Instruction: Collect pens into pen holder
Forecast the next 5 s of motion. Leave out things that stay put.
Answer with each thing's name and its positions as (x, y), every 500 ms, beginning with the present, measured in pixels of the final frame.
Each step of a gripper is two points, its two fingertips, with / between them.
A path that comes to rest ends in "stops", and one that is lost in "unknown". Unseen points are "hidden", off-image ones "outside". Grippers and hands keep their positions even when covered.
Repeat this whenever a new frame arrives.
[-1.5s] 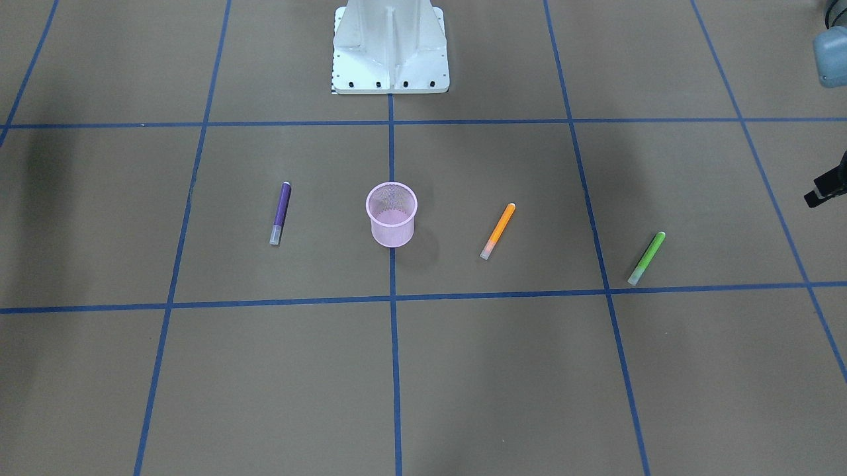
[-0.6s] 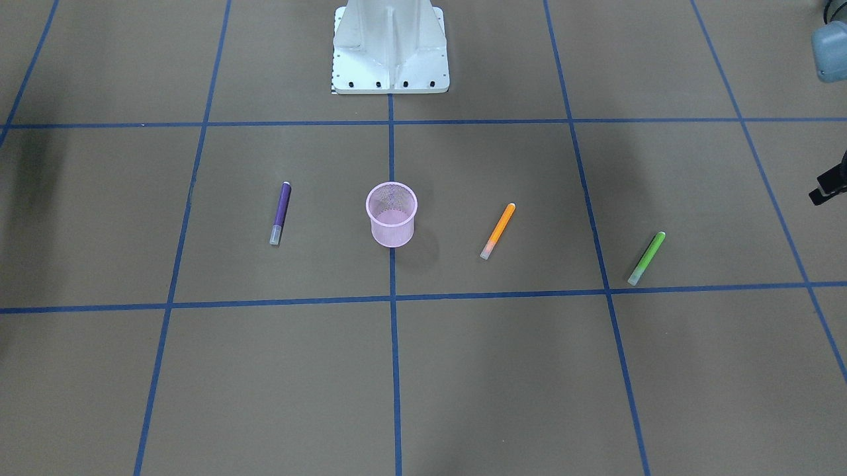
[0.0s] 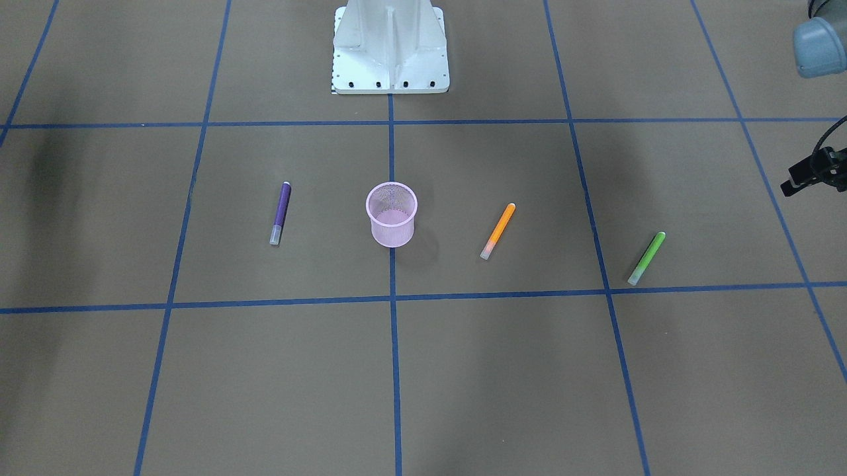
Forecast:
robot's left gripper: (835, 189)/(786, 192) (809, 193)/(760, 193) (798, 197)/(748, 194) stops

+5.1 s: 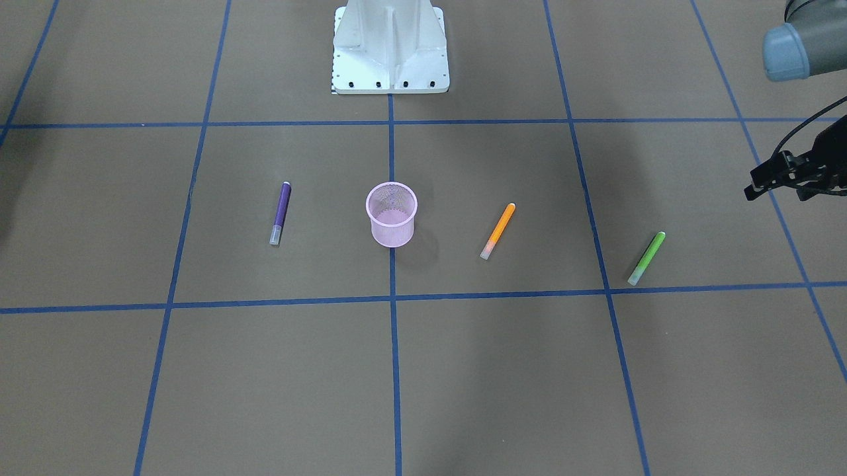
yellow pen: hidden hidden hidden hidden hidden hidden (246, 237) (301, 219) (357, 201) (390, 198) (392, 212)
robot's left gripper: (797, 198)/(748, 197) (797, 198)/(748, 197) (796, 197)/(747, 196) (787, 199)/(737, 193) (735, 205)/(688, 195) (698, 211)/(650, 197) (667, 211)/(619, 194) (659, 211)/(611, 194) (650, 218)/(601, 203) (634, 218)/(586, 202) (592, 217)/(546, 200)
robot's right gripper: outside outside outside outside (53, 277)/(44, 278) (156, 259)/(147, 260) (303, 225)/(294, 226) (391, 187)/(383, 188) (399, 190)/(391, 191) (392, 202)/(382, 203) (399, 196)/(359, 200)

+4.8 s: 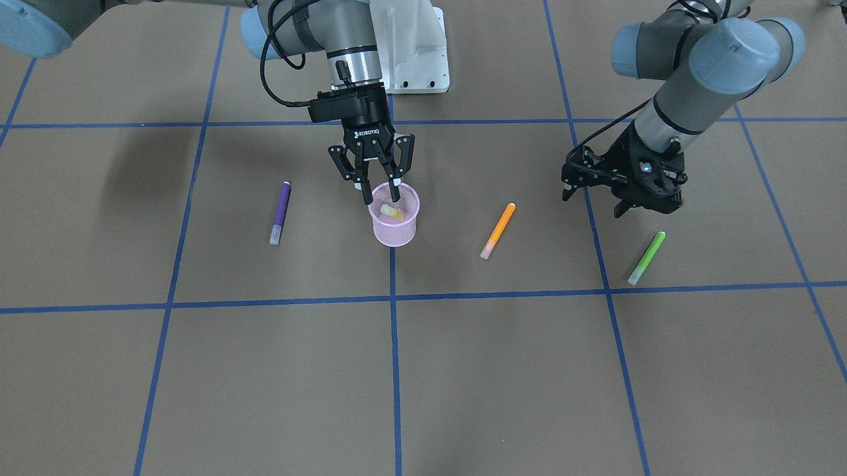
orange pen: (498, 231) (498, 231) (498, 231) (498, 231) (498, 231) (498, 231) (487, 229) (473, 225) (436, 217) (408, 212) (401, 212)
robot's left gripper: (607, 214)/(559, 198) (553, 234)/(509, 217) (519, 241)/(481, 227) (509, 239)/(477, 229) (506, 236)/(481, 228) (504, 236)/(484, 229) (498, 234)/(490, 232) (479, 225)/(471, 222) (444, 216)/(435, 212) (401, 205)/(393, 201) (393, 202)/(384, 197)
robot's right gripper: (395, 203)/(372, 205) (369, 180)/(319, 189) (309, 185)/(258, 193) (285, 191)/(234, 198) (284, 191)/(233, 198) (284, 191)/(233, 198) (284, 191)/(233, 198) (269, 194)/(218, 200) (246, 201)/(194, 206) (234, 208)/(182, 212) (231, 213)/(180, 216)

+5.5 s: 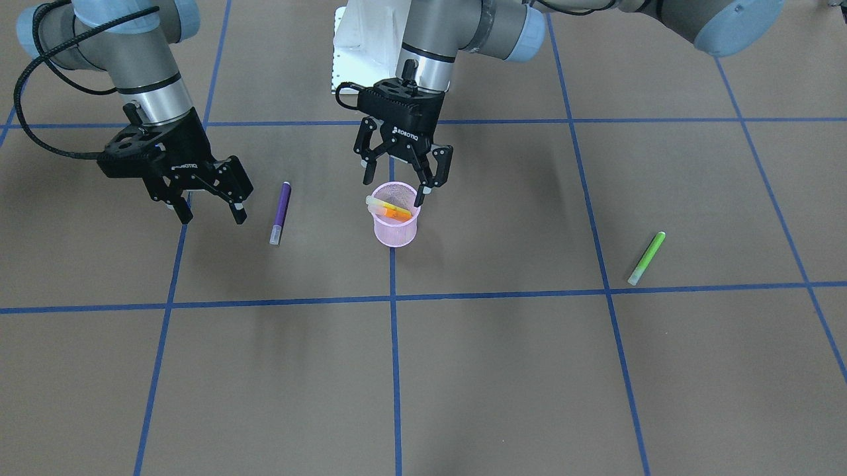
purple pen: (281, 213) (281, 213) (281, 213) (281, 213) (281, 213) (281, 213) (281, 213) (281, 213) (288, 213) (320, 215) (351, 216)
robot's left gripper: (411, 207)/(371, 189) (456, 224)/(404, 210) (490, 239)/(437, 227) (498, 240)/(445, 230) (497, 240)/(445, 229) (495, 239)/(443, 228) (495, 239)/(443, 228) (495, 239)/(443, 228) (511, 235)/(459, 222) (589, 237)/(537, 224) (620, 238)/(568, 225)
robot's right gripper: (241, 223)/(190, 224) (286, 221)/(239, 219) (287, 216)/(242, 216) (295, 223)/(253, 221) (297, 224)/(263, 222) (300, 219)/(270, 217) (292, 218)/(271, 217) (285, 217)/(276, 216) (303, 222)/(295, 222) (341, 226)/(332, 225) (364, 223)/(354, 222)

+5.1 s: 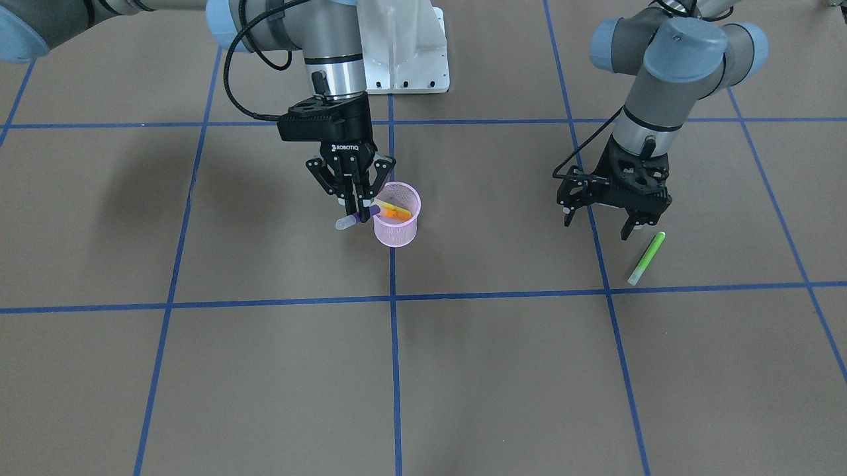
purple pen: (359, 217) (386, 217) stops
robot's left gripper: (621, 238)/(569, 225) (626, 240)/(574, 228) (659, 249)/(607, 233) (704, 264)/(658, 243) (686, 265)/(646, 242) (660, 267)/(621, 240) (652, 266)/(616, 242) (648, 266)/(619, 247) (647, 266)/(621, 250) (640, 262)/(630, 256) (634, 263)/(627, 259)
robot's right gripper: (372, 218)/(362, 218) (391, 202)/(381, 202) (404, 191)/(362, 192) (315, 213)/(263, 211) (235, 225)/(182, 223) (223, 224)/(172, 222) stops

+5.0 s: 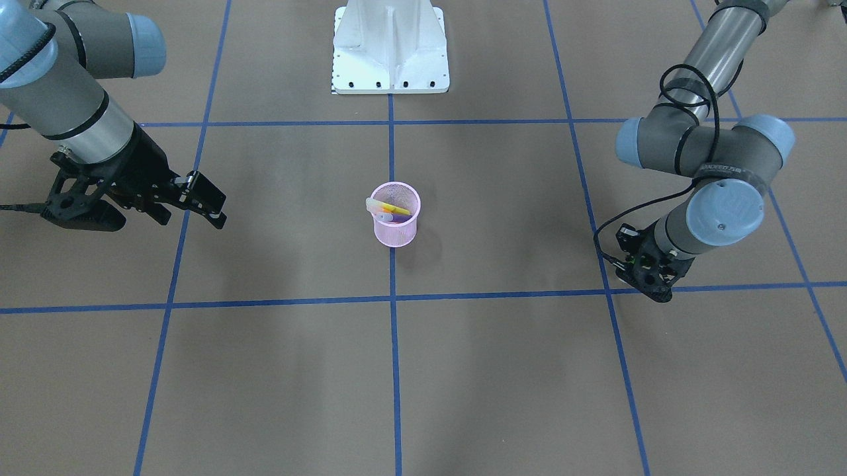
green pen: (647, 258) (590, 237) (479, 206) (412, 195) (407, 205) (402, 212) stops
robot's left gripper: (635, 263)/(628, 258) (588, 249)/(580, 244) (460, 210)/(452, 205) (399, 194)/(391, 190) (379, 207)/(371, 203) (415, 214)/(382, 197) (609, 244)/(556, 222) (769, 222)/(715, 214) outside/(819, 184) outside outside
robot's right gripper: (222, 224)/(171, 221) (212, 225)/(160, 223) (186, 233)/(135, 229) (172, 237)/(120, 232) (169, 238)/(117, 232) (163, 241)/(111, 236) (93, 253)/(36, 250) outside outside outside outside

